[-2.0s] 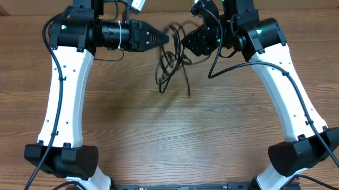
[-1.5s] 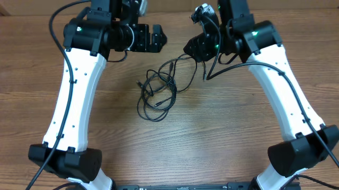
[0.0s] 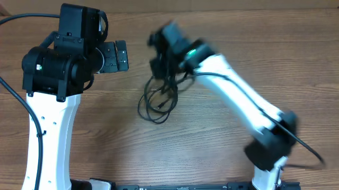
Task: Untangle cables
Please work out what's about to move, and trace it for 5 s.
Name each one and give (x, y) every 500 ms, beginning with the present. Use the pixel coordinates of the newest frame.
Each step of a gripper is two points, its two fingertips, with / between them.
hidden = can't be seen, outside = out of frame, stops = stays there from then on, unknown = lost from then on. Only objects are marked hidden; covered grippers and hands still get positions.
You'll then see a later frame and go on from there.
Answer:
long black cable with silver plugs: (158, 100) (176, 95) (191, 87) (198, 81) (198, 85) (192, 85) (187, 85) (148, 76) (104, 64) (126, 58) (128, 54)
black cable with black USB plug: (169, 84) (183, 76) (196, 68) (203, 64) (203, 65) (202, 64) (201, 63) (174, 64) (142, 66) (161, 64) (165, 64)
robot's left gripper: (86, 57)/(122, 54) (103, 53)/(137, 57) (151, 55)/(168, 72) (176, 53)/(188, 67) (187, 47)/(202, 62) (185, 48)/(196, 67) (189, 65)/(190, 65) (109, 59)/(109, 59) (87, 64)/(87, 64) (138, 61)/(138, 61) (136, 23)/(136, 22)
robot's right gripper: (154, 68)/(154, 68) (185, 18)/(185, 18) (207, 11)/(207, 11) (213, 16)/(213, 16) (205, 25)/(205, 25) (207, 28)/(207, 28) (207, 34)/(207, 34) outside outside (238, 18)/(258, 13) (197, 47)/(209, 38)

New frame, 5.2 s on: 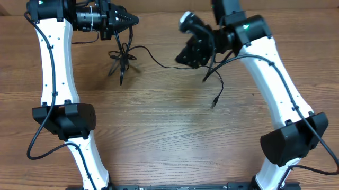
long black cable with silver plugs: (122, 53) (127, 52) (128, 48) (129, 43) (65, 69) (129, 57) (180, 73) (177, 84) (177, 84) (177, 84) (174, 83)
black cable with black USB plug: (162, 64) (164, 62) (165, 54) (167, 45) (100, 63) (135, 60) (168, 71) (167, 78) stops
robot's left gripper: (138, 19)/(138, 19) (139, 14)/(139, 14) (134, 15)/(134, 14) (106, 12)/(106, 11) (61, 23)/(61, 22) (144, 26)/(144, 26) (145, 41)/(164, 49) (102, 25)/(139, 26) (90, 38)/(130, 38) (91, 38)/(130, 39) (94, 40)/(133, 41)
robot's right gripper: (178, 60)/(187, 45) (157, 62)/(162, 44) (155, 51)/(155, 50) (196, 27)/(196, 27) (262, 20)/(262, 20) (221, 16)/(221, 16) (229, 20)/(238, 14) (196, 50)/(209, 43) (171, 76)/(189, 81) (164, 79)/(181, 84) (169, 81)/(169, 81)

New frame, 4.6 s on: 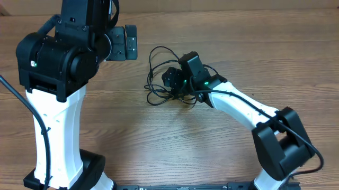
long black cable with silver plugs: (176, 84) (169, 78) (147, 54) (215, 80) (216, 92) (216, 92) (220, 89) (229, 84) (241, 85) (221, 89) (221, 89)
black cable with black USB plug: (167, 78) (164, 71) (153, 42) (199, 67) (204, 71) (204, 71) (214, 63) (232, 54) (252, 54) (247, 39) (289, 37)
robot's left gripper: (91, 38)/(130, 39) (95, 42)/(133, 43) (113, 49)/(146, 53) (157, 55)/(179, 70) (148, 64)/(171, 77) (137, 63)/(162, 73) (137, 63)/(162, 73) (137, 62)/(162, 72) (137, 60)/(163, 70) (134, 59)/(159, 69) (130, 61)/(156, 71)
robot's right gripper: (164, 79)/(181, 84) (166, 79)/(166, 79) (170, 32)/(170, 32) (198, 27)/(212, 24) (224, 30)/(254, 33) (220, 60)/(242, 67) (228, 77)/(228, 77) (257, 8)/(257, 8) outside outside outside

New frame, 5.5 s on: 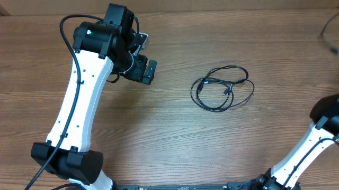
black cable with black USB plug: (332, 34) (332, 39) (333, 43) (328, 46) (318, 56) (326, 64) (325, 68) (325, 64) (325, 64) (316, 77) (324, 65)
robot's left gripper: (125, 72)/(153, 78) (123, 66)/(151, 73) (123, 66)/(151, 72) (123, 65)/(151, 72) (123, 66)/(151, 74) (124, 61)/(151, 69) (124, 60)/(152, 69) (124, 60)/(152, 68) (124, 59)/(152, 68) (125, 58)/(152, 67) (125, 57)/(152, 65)
robot's right gripper: outside outside (334, 41)/outside (324, 1)/outside outside (338, 59)/(338, 60) (317, 64)/(317, 65) (312, 50)/(320, 69) (313, 47)/(321, 66) (293, 50)/(298, 72) (325, 33)/(327, 58)

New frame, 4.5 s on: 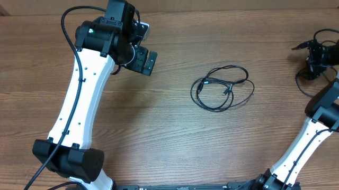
black cable with black USB plug: (316, 77) (324, 65) (321, 74) (322, 73) stops
robot's left gripper: (125, 58)/(152, 67) (125, 57)/(152, 65) (127, 60)/(154, 68) (131, 63)/(157, 70) (132, 63)/(158, 71) (133, 61)/(158, 69) (133, 60)/(158, 68) (133, 59)/(159, 67) (134, 55)/(159, 65) (134, 61)/(159, 71) (135, 60)/(159, 69)
robot's right gripper: (293, 50)/(298, 72) (325, 33)/(327, 58) (305, 53)/(302, 77) (306, 47)/(299, 68) (298, 46)/(298, 47) (312, 63)/(312, 64) (316, 36)/(335, 48) outside outside (323, 89)/(325, 105) (317, 88)/(318, 106)

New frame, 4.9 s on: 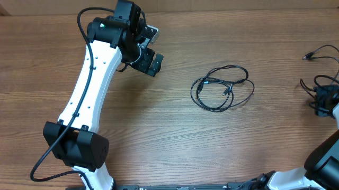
black cable with black USB plug: (323, 72) (320, 64) (320, 49) (325, 41) (322, 41) (322, 40) (324, 39) (325, 38) (325, 38) stops
robot's left gripper: (135, 60)/(159, 70) (135, 60)/(159, 70) (136, 57)/(160, 67) (136, 55)/(161, 65) (136, 54)/(161, 64) (136, 56)/(161, 65) (136, 55)/(161, 65) (137, 53)/(161, 63) stops
robot's right gripper: (317, 91)/(318, 105) (313, 88)/(313, 88) outside outside (324, 51)/(324, 51) (310, 32)/(321, 50) (329, 13)/outside (314, 42)/(310, 66) (308, 28)/(300, 52) (295, 40)/(300, 45) outside

